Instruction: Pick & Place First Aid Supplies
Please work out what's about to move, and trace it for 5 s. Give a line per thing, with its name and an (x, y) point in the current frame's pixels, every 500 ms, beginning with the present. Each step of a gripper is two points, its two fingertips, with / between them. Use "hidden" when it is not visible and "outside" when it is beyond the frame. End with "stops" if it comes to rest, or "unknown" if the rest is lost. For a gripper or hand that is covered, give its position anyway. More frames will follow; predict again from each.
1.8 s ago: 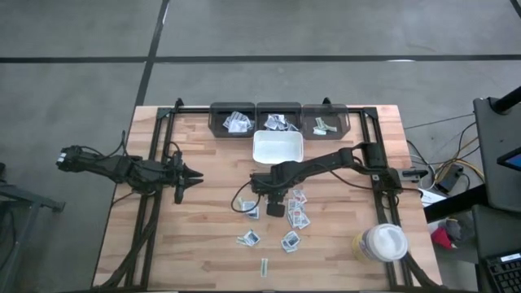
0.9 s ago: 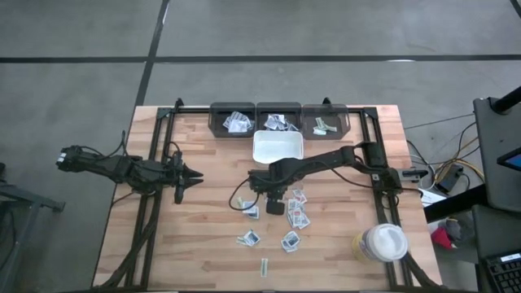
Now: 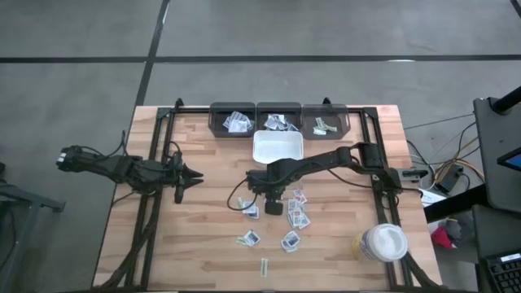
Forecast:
robot's right gripper: (270, 195)/(270, 195) (269, 196)/(270, 194) (269, 196)/(269, 193) (269, 195)/(269, 193) (271, 195)/(271, 195) (269, 192)/(269, 192) (269, 196)/(269, 196) (271, 195)/(271, 195) (273, 212)/(273, 212) (272, 217)/(272, 217) (263, 201)/(263, 201)

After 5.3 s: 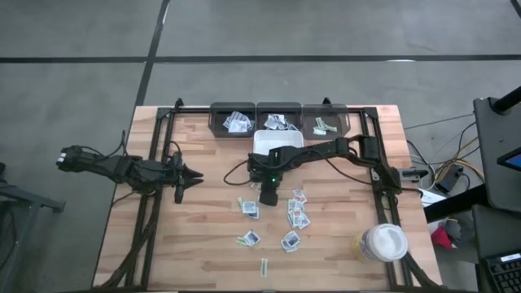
blue and white wipe packet: hidden hidden (268, 200) (268, 200) (268, 200) (268, 200) (268, 200) (271, 200) (276, 202) (269, 212) (262, 209)
robot's right gripper: (263, 193)/(263, 193) (269, 200)/(270, 195) (276, 198)/(277, 193) (277, 196)/(278, 192) (278, 198)/(279, 193) (278, 201)/(279, 196) (276, 203)/(277, 199) (279, 199)/(279, 197) (286, 197)/(286, 197) (277, 215)/(277, 215) (279, 215)/(279, 215)

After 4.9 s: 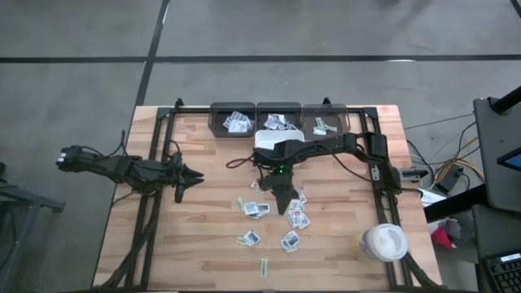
robot's right gripper: (281, 214)/(281, 214) (260, 195)/(260, 195) (295, 130)/(295, 130) (297, 113)/(297, 113) (288, 128)/(288, 128) (286, 142)/(286, 142) (283, 145)/(283, 145) (280, 144)/(280, 143) (274, 157)/(273, 153) (292, 190)/(293, 187) (299, 210)/(300, 204)

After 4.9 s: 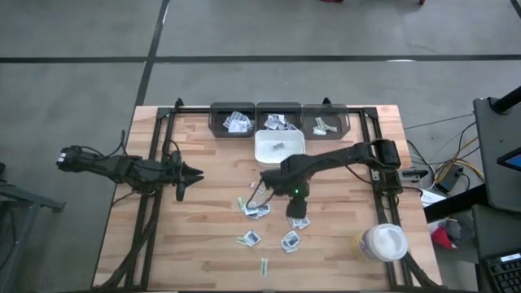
robot's right gripper: (300, 207)/(301, 201) (297, 207)/(296, 201) (297, 211)/(296, 205) (296, 212)/(295, 206) (297, 214)/(296, 209) (297, 215)/(296, 211) (295, 211)/(295, 210) (291, 204)/(291, 204) (269, 159)/(269, 159) (282, 144)/(282, 144) (283, 144)/(283, 144)

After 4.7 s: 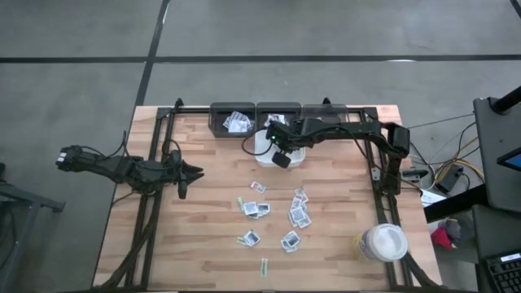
robot's right gripper: (283, 144)/(283, 144) (282, 146)/(283, 145) (278, 147)/(279, 143) (269, 180)/(269, 176) (262, 187)/(263, 183) (264, 186)/(265, 183) (260, 184)/(261, 181) (259, 188)/(261, 184) (261, 190)/(263, 187) (267, 193)/(267, 193) (274, 194)/(274, 194)

